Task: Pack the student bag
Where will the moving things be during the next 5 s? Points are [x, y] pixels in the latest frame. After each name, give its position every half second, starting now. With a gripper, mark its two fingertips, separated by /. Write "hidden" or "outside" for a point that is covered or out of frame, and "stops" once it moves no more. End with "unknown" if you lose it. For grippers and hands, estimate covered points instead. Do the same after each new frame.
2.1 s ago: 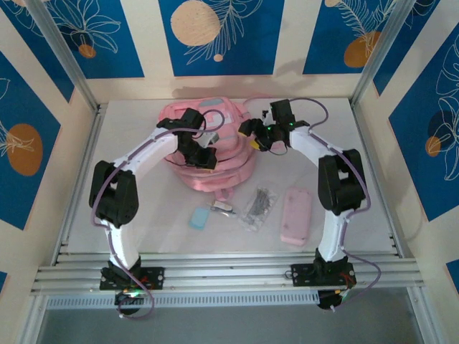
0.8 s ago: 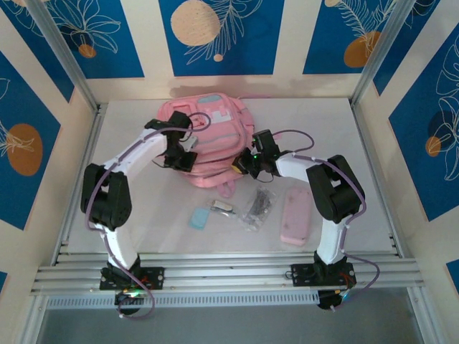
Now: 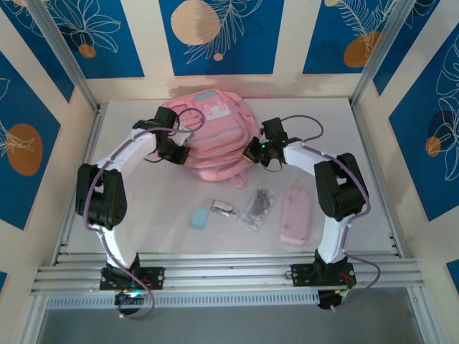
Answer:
pink pencil case: [296, 216] [296, 216] [296, 216] [296, 216] [296, 216] [296, 216] [296, 216] [296, 216] [294, 201] [288, 181] [277, 168]
robot's left gripper: [185, 160]/[185, 160] [206, 167]/[207, 167] [207, 167]/[207, 167] [186, 165]/[186, 165] [162, 150]/[175, 152] [170, 145]/[193, 144] [187, 161]/[208, 159] [188, 162]/[209, 160] [193, 156]/[213, 158] [217, 147]/[234, 161] [216, 144]/[228, 157]
robot's right gripper: [245, 154]/[245, 154] [260, 139]/[266, 144] [248, 159]/[261, 171] [249, 166]/[250, 167] [240, 164]/[245, 168] [252, 157]/[274, 166] [283, 202]/[308, 210] [282, 215]/[307, 224] [282, 213]/[303, 221] [278, 176]/[298, 185] [275, 171]/[293, 180]

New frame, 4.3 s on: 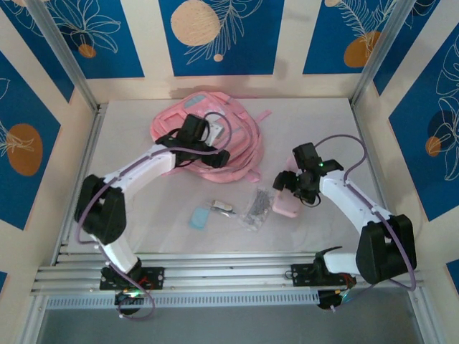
pink pencil case: [293, 186] [281, 173] [270, 160] [252, 147] [224, 133] [213, 137] hidden hidden hidden hidden hidden
robot's left gripper: [207, 147]/[226, 157] [216, 145]/[232, 162] [221, 147]/[221, 147] [213, 130]/[214, 131] [210, 124]/[211, 124] stops
robot's right gripper: [280, 188]/[300, 196] [276, 170]/[295, 179] [271, 169]/[289, 178] [236, 142]/[251, 152] [214, 127]/[228, 143] [213, 141]/[220, 147] [197, 136]/[206, 142] [231, 170]/[254, 178] [251, 203]/[275, 209] [252, 204]/[274, 210] [259, 202]/[268, 205]

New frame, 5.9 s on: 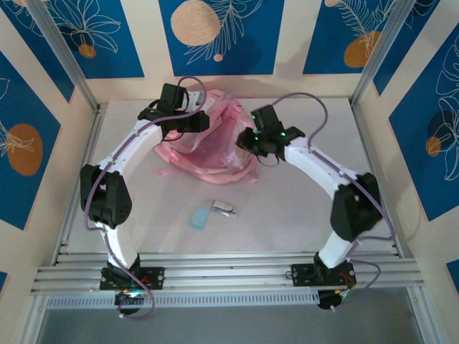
robot's left gripper: [209, 124]/[210, 124] [210, 124]/[212, 124] [211, 122]/[212, 122] [211, 124]/[213, 124] [191, 138]/[204, 135] [160, 143]/[172, 135] [170, 135]/[171, 134] [177, 142]/[177, 142] [179, 148]/[179, 148] stops
robot's right gripper: [240, 143]/[246, 145] [213, 132]/[216, 134] [194, 126]/[201, 136] [216, 139]/[227, 149] [234, 166]/[254, 176] [207, 175]/[229, 180] [203, 174]/[225, 180] [227, 158]/[249, 165] [202, 162]/[221, 167] [183, 171]/[194, 176] [189, 171]/[189, 171]

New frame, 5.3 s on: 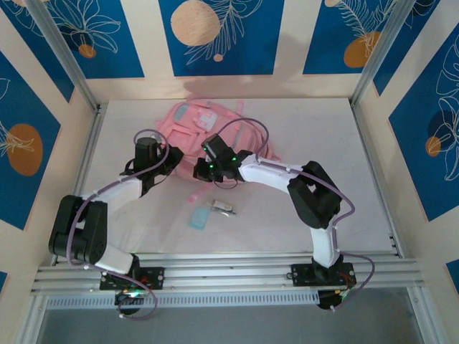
pink backpack: [214, 140] [227, 145] [231, 143] [239, 142] [235, 147] [232, 150] [236, 151] [240, 151] [238, 151] [236, 150] [233, 149]
robot's left gripper: [181, 152]/[181, 152] [191, 151]/[191, 151] [194, 145]/[194, 145] [192, 137]/[197, 130] [193, 157]/[200, 146] [207, 165]/[211, 158] [216, 161]/[216, 161] [217, 161]/[217, 160] [213, 159]/[214, 159] stops
robot's right gripper: [196, 175]/[197, 175] [221, 178]/[222, 178] [237, 184]/[237, 184] [240, 184]/[241, 184] [222, 180]/[223, 180] [216, 188]/[216, 188] [232, 188]/[233, 188] [229, 190]/[230, 191] [230, 189]/[240, 193] [220, 191]/[232, 194] [224, 187]/[236, 190]

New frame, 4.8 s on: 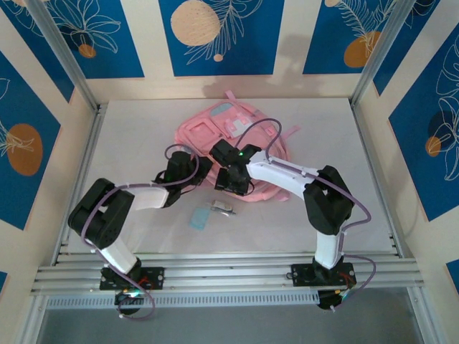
pink backpack: [235, 150] [232, 149] [229, 147] [226, 146] [222, 145] [233, 144] [232, 147] [235, 147] [237, 146] [238, 146] [232, 140]
small white item in clear wrapper: [222, 208] [222, 208] [222, 208] [222, 208] [222, 208] [221, 209] [214, 213] stops
robot's left gripper: [213, 162]/[213, 162] [213, 162]/[213, 162] [212, 164]/[213, 163] [208, 160]/[208, 160] [203, 157]/[204, 157] [194, 146]/[204, 135] [181, 176]/[190, 165] [198, 170]/[198, 170] [199, 168]/[199, 168] [195, 163]/[195, 163] [196, 160]/[196, 160]
robot's right gripper: [222, 188]/[235, 191] [230, 187]/[235, 188] [229, 186]/[237, 187] [236, 181]/[236, 181] [256, 179]/[256, 179] [229, 184]/[229, 184] [202, 178]/[203, 178] [204, 182]/[204, 182] [243, 189]/[244, 189] [274, 173]/[275, 173] [277, 143]/[277, 143]

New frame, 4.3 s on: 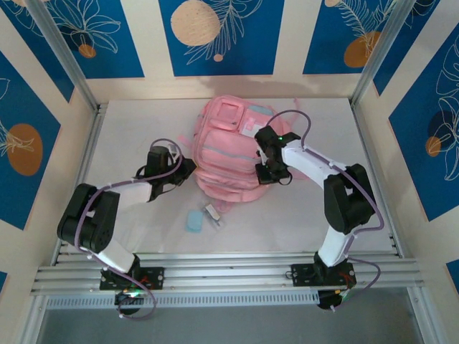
pink backpack: [240, 148] [235, 143] [231, 141] [230, 141] [231, 141] [231, 141] [233, 144] [236, 148] [238, 150] [241, 146] [241, 145]
robot's left gripper: [196, 165]/[196, 165] [196, 162]/[196, 162] [194, 159]/[194, 159] [190, 159]/[190, 158] [192, 159]/[192, 159] [193, 160]/[193, 160] [191, 160]/[191, 160] [192, 161]/[192, 161] [192, 159]/[192, 158] [193, 152]/[193, 152] [186, 149]/[198, 146]
robot's right gripper: [268, 183]/[268, 183] [280, 156]/[280, 155] [274, 146]/[275, 145] [254, 137]/[265, 133] [241, 143]/[254, 142] [241, 151]/[254, 152] [234, 168]/[248, 168] [247, 167]/[263, 165] [233, 177]/[247, 175] [237, 175]/[250, 175] [250, 158]/[261, 161]

